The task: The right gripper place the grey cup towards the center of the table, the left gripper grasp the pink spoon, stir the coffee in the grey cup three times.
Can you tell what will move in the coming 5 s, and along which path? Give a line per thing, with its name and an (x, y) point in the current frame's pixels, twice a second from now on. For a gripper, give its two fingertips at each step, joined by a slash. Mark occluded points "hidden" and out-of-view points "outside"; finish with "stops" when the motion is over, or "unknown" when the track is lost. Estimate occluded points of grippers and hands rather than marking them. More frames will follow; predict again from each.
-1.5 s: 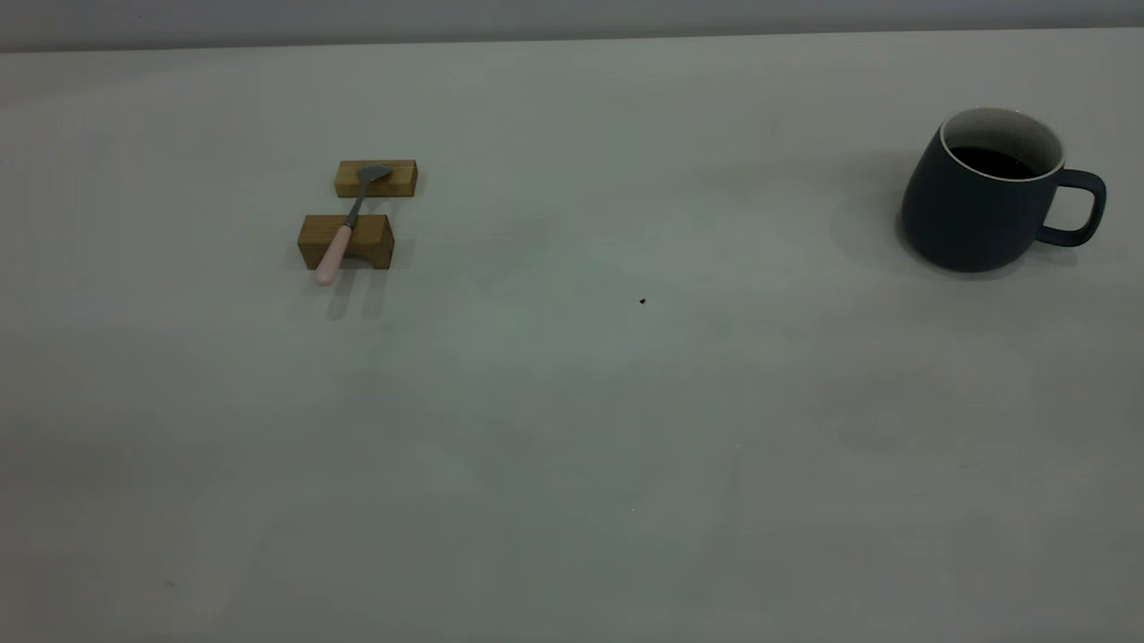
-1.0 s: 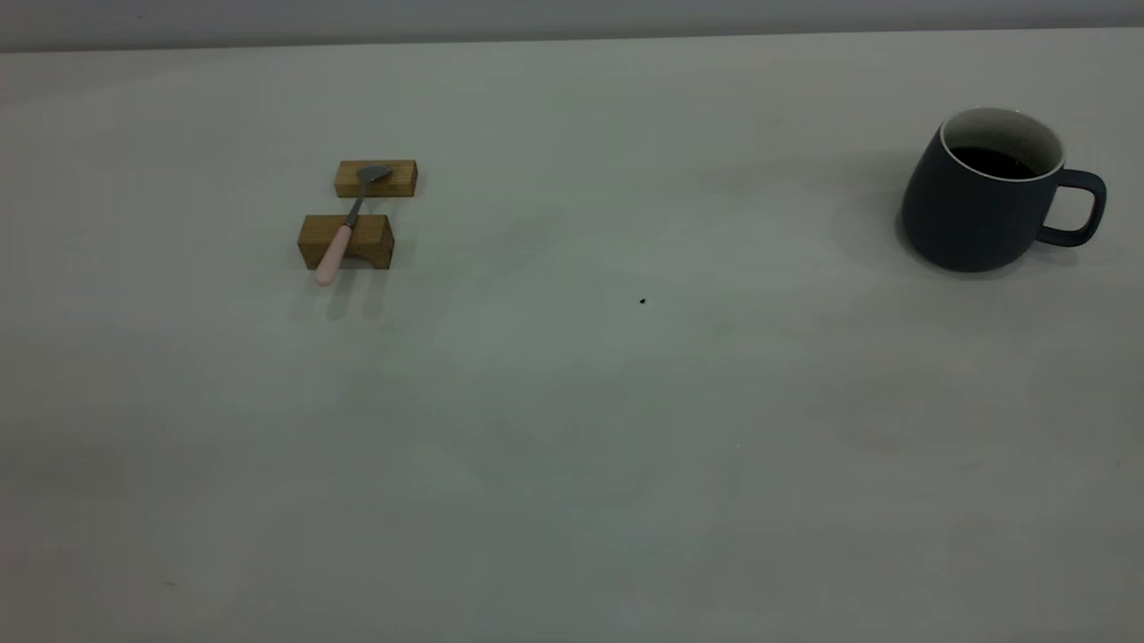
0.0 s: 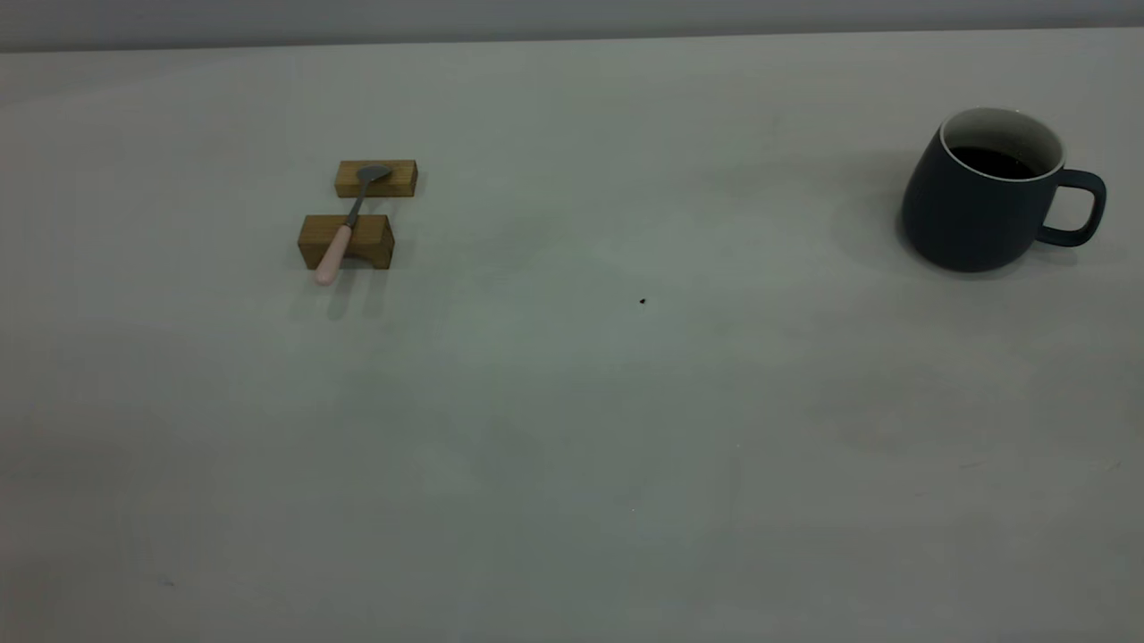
dark grey cup of coffee: (992, 191) (992, 191) (992, 191) (992, 191) (991, 190) (957, 181) (869, 173) (781, 180) (693, 188) (636, 193) (636, 193)
robot's right gripper: outside outside outside (1077, 172)/(1103, 119) (1077, 189)/(1100, 139) (1032, 225)/(1050, 172) (904, 232)/(914, 174) (797, 222)/(801, 160) (701, 225)/(705, 163) (716, 124)/(772, 93) outside

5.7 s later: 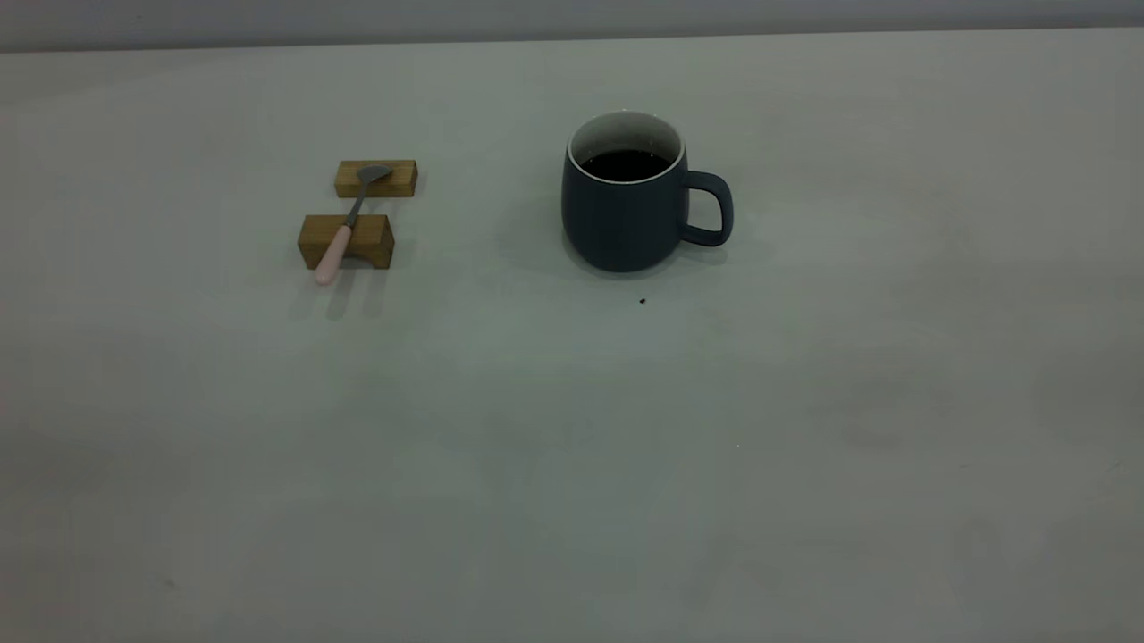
pink-handled spoon: (350, 225) (350, 225) (350, 225) (350, 225) (350, 225) (350, 225) (350, 225) (350, 225) (356, 208) (430, 91) (548, 16)
robot's left gripper: outside outside outside outside outside (199, 178)/(286, 172) (288, 232)/(362, 229) (306, 270)/(373, 265) (339, 276)/(353, 274) (454, 125)/(468, 115) outside

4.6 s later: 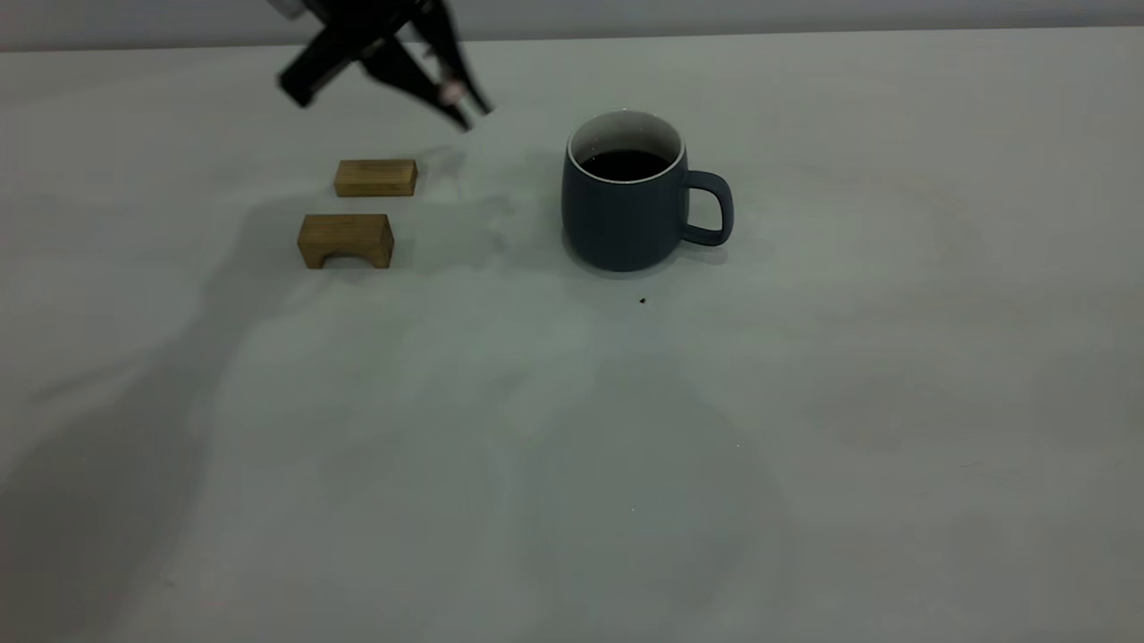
pink-handled spoon: (441, 73) (559, 12) (595, 56) (631, 99) (642, 118) (655, 123) (626, 109) (618, 117) (643, 114) (639, 123) (612, 143)
robot's left gripper: (476, 116)/(489, 104) outside outside (702, 77)/(696, 71) (702, 86)/(695, 78) (716, 93)/(712, 85) (690, 71)/(684, 64) (733, 106)/(729, 97) (690, 58)/(685, 51) (734, 105)/(730, 96) (650, 112)/(649, 102)

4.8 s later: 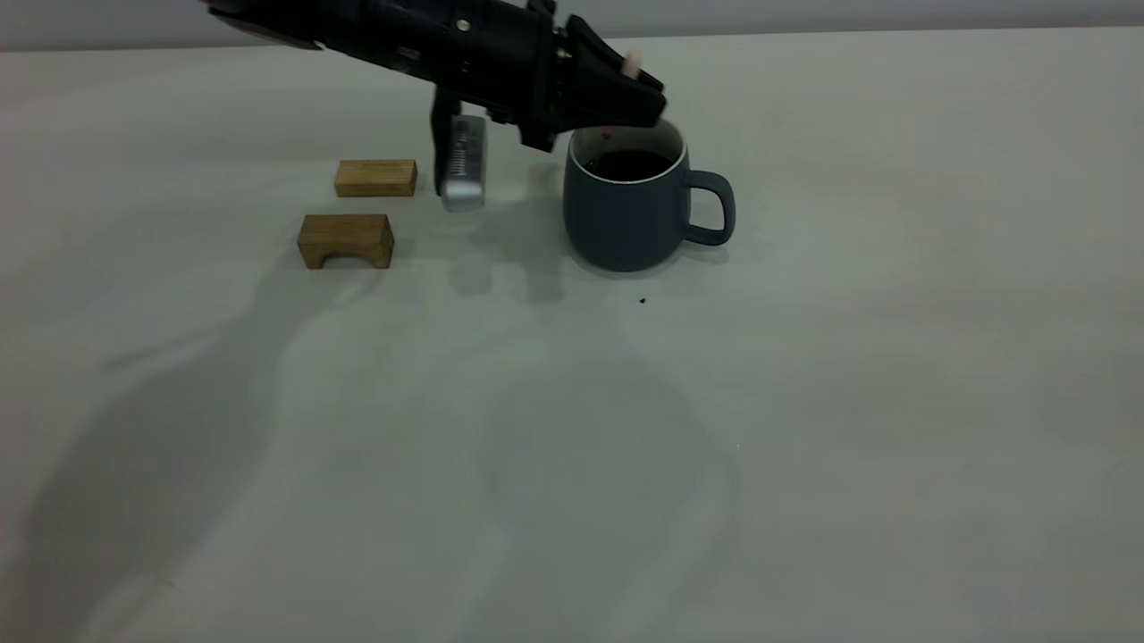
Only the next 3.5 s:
pink-handled spoon: (604, 139) (623, 147) (642, 155) (659, 143) stops
robot's left gripper: (657, 116)/(656, 106) (653, 111)/(652, 102) (661, 126)/(661, 97) (450, 186)/(502, 146) outside outside outside outside

